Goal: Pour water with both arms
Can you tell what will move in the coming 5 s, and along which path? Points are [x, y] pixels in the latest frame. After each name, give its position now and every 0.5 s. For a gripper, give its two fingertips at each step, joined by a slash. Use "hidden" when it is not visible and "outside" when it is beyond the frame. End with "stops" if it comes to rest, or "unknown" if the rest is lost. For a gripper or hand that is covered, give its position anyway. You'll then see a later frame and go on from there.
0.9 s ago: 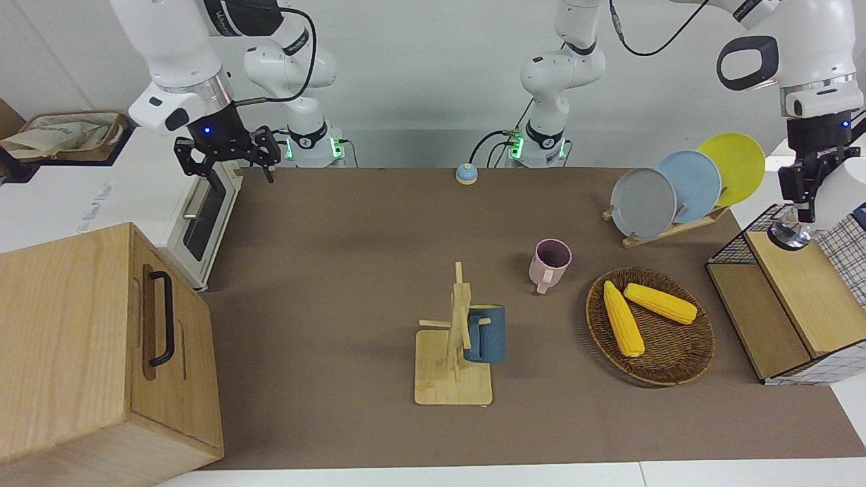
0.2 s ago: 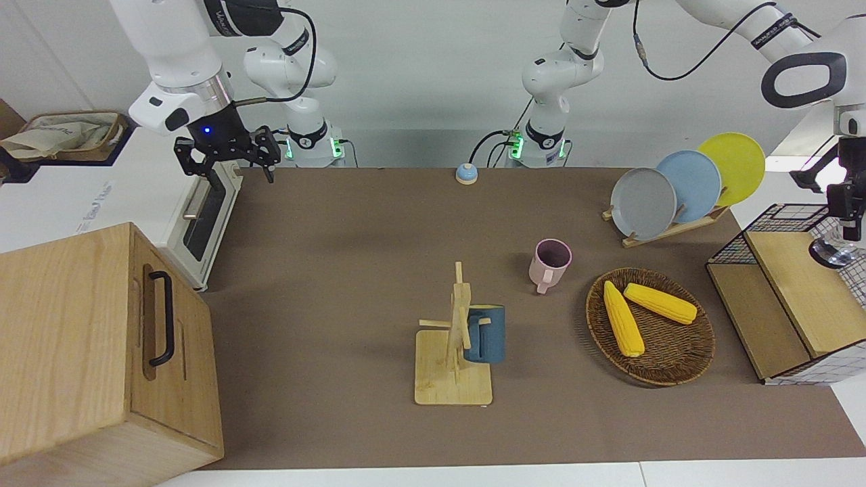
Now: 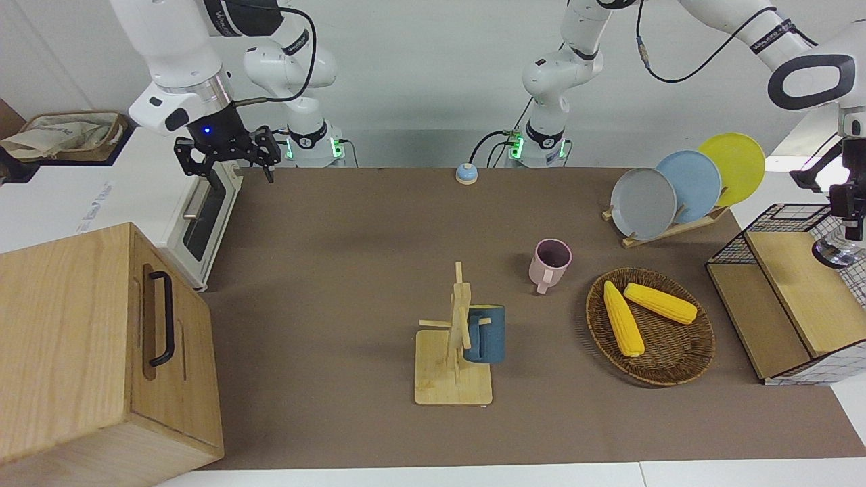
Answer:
white bottle with metal cap: [865, 230] [864, 238] [848, 252] stops
right gripper: [855, 239]/[844, 223] [851, 246]/[841, 230] [832, 261]/[824, 244] [827, 267]/[820, 250] [830, 264]/[821, 246] [836, 258]/[825, 239] [823, 239]/[840, 226] [793, 221]/[838, 215] [743, 215]/[789, 210] [694, 209]/[741, 206] [664, 206]/[712, 203]

